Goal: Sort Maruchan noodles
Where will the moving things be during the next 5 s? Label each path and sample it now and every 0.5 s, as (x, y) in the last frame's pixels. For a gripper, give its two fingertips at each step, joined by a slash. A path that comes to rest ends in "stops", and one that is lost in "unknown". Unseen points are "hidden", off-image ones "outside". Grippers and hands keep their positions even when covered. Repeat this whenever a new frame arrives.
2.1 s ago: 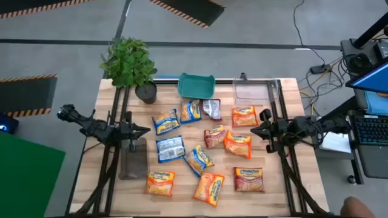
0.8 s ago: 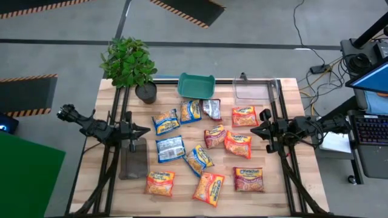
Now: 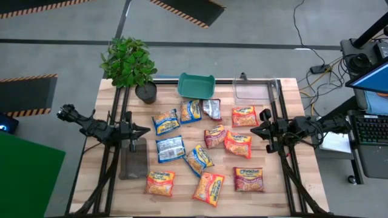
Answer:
green plastic bin: (196, 86) (196, 86) (196, 86) (196, 86) (196, 86) (196, 86) (196, 86) (196, 86) (196, 86) (193, 93) (193, 91)
robot's left gripper: (150, 130)/(150, 130) (150, 128)/(150, 128) (134, 117)/(134, 117) (140, 124)/(140, 124) (177, 131)/(177, 131) (198, 134)/(198, 134) (200, 102)/(200, 102) (197, 92)/(197, 92) (193, 95)/(193, 95) (199, 92)/(199, 92) (199, 121)/(199, 121)
robot's right gripper: (247, 133)/(247, 133) (247, 132)/(247, 132) (246, 119)/(246, 119) (247, 109)/(247, 109) (250, 105)/(250, 105) stops

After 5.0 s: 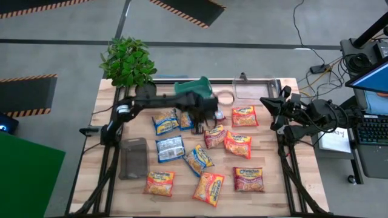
blue noodle packet: (190, 118) (190, 118) (190, 118) (190, 117) (190, 116) (192, 116) (197, 96) (201, 84) stops
robot's left gripper: (199, 121)/(199, 121) (197, 123)/(197, 123) (194, 119)/(195, 127) (195, 118)/(197, 127) (193, 119)/(194, 125) (200, 118)/(200, 118) (206, 94)/(206, 94) (199, 74)/(199, 74) (202, 78)/(202, 78) (202, 81)/(202, 81) (206, 81)/(206, 81)

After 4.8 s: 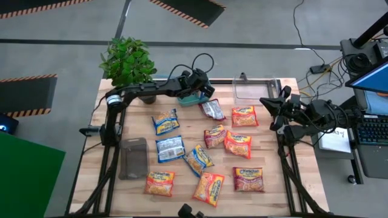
robot's left gripper: (204, 81)/(204, 81) (207, 80)/(207, 80) (208, 78)/(209, 79) (212, 87)/(215, 91) (210, 122)/(210, 127) (201, 123)/(201, 126) (194, 117)/(194, 121) (194, 117)/(195, 121) (192, 118)/(193, 121) (182, 115)/(183, 118) (181, 115)/(181, 119)
robot's right gripper: (251, 103)/(251, 103) (251, 103)/(252, 103) (251, 103)/(251, 103) (251, 103)/(251, 103) (249, 105)/(249, 105) (246, 118)/(246, 118) (259, 121)/(259, 121) (248, 116)/(248, 116) (250, 111)/(250, 111) (252, 112)/(252, 112) (248, 113)/(255, 112)

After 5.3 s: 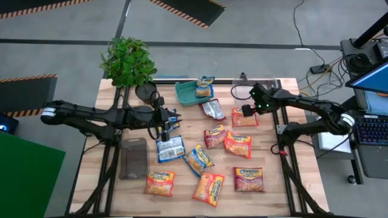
orange noodle packet: (244, 117) (242, 117) (238, 117) (237, 117) (234, 105) (230, 94) (259, 83) (266, 85) (265, 87) stops
robot's right gripper: (247, 114)/(257, 112) (243, 115)/(253, 113) (238, 115)/(245, 113) (239, 114)/(240, 114) (238, 110)/(238, 110) (236, 89)/(236, 88) (267, 74)/(267, 73) (266, 78)/(266, 77) (264, 81)/(265, 81) (262, 84)/(265, 82) (262, 83)/(267, 79)

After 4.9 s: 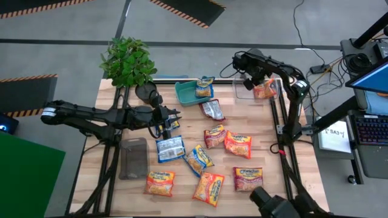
robot's left gripper: (180, 113)/(181, 116) (180, 113)/(181, 116) (183, 116)/(184, 119) (194, 126)/(195, 129) (199, 129)/(200, 131) stops
robot's right gripper: (264, 82)/(269, 78) (243, 87)/(249, 83) (233, 116)/(236, 112) (232, 123)/(234, 118) (223, 129)/(223, 127) (211, 133)/(211, 133) (207, 136)/(207, 136) (207, 142)/(207, 142) (204, 145)/(204, 145) (202, 135)/(202, 135) (198, 132)/(198, 131)

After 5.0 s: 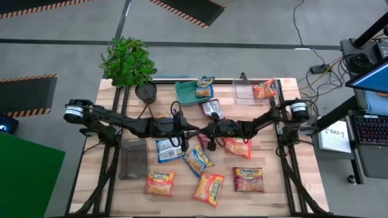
robot's right gripper: (198, 132)/(198, 131) (206, 136)/(206, 136) (196, 133)/(196, 133) (204, 132)/(204, 132) (206, 137)/(206, 137) (201, 137)/(201, 137) (199, 142)/(199, 142) (203, 138)/(203, 138) (216, 127)/(216, 127) (221, 127)/(221, 127) (222, 126)/(222, 126)

